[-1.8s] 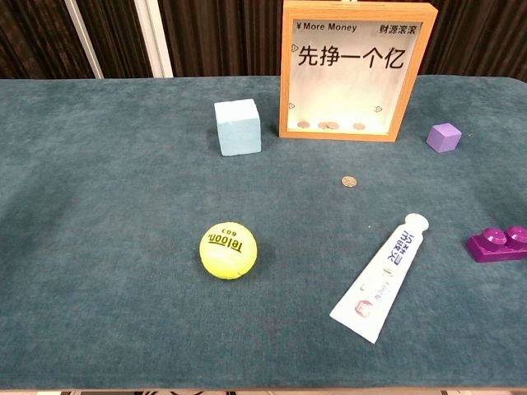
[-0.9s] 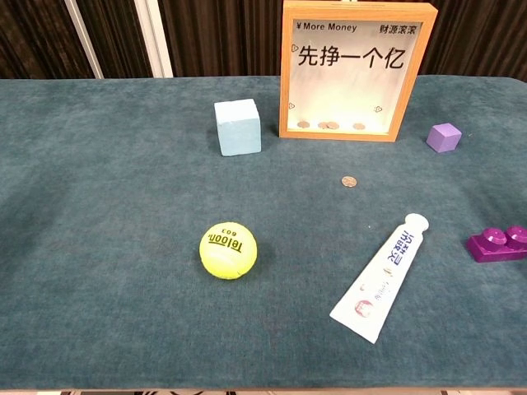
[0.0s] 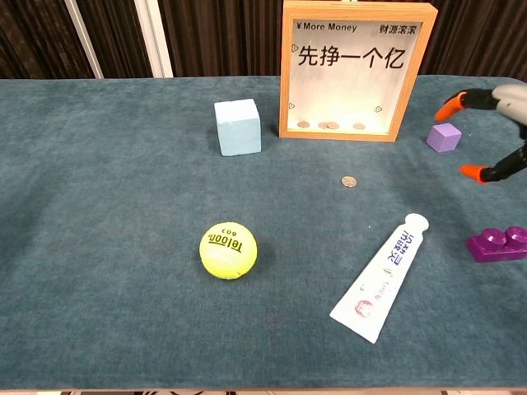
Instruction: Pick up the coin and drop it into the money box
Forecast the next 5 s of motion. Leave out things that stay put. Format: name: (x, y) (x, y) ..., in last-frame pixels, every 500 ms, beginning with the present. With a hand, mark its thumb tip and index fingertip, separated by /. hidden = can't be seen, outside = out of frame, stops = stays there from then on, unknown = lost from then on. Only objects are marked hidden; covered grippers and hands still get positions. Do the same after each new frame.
purple toy brick: (501, 244) (501, 244) (496, 235) (485, 225) stops
robot hand: (461, 169)/(436, 118) (431, 197)/(403, 146) (394, 200)/(369, 160) (370, 198)/(355, 175) (365, 196)/(352, 175) (360, 194)/(348, 175) (358, 195)/(346, 176) (357, 196)/(345, 178) (354, 195)/(346, 180) (350, 191)/(348, 181) (350, 187)/(350, 180)

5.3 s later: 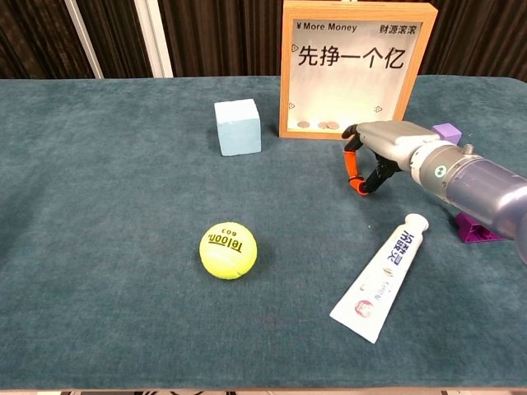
small copper coin: (356, 179) (364, 158) (374, 135) hidden hidden hidden hidden hidden hidden (369, 0) (367, 2)
robot hand: (350, 182)/(353, 177) (359, 160)/(362, 156) (392, 109)/(395, 106) (486, 0)/(487, 0) outside outside outside outside outside (364, 0)/(368, 0) (362, 1)/(367, 0)

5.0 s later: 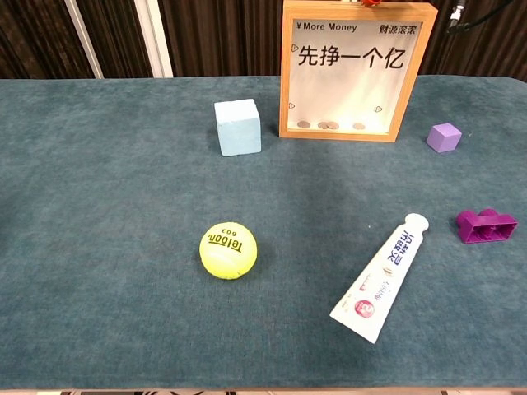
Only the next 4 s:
small copper coin: (367, 2) (369, 2) (370, 2) (371, 2) (364, 51) (354, 126) stops

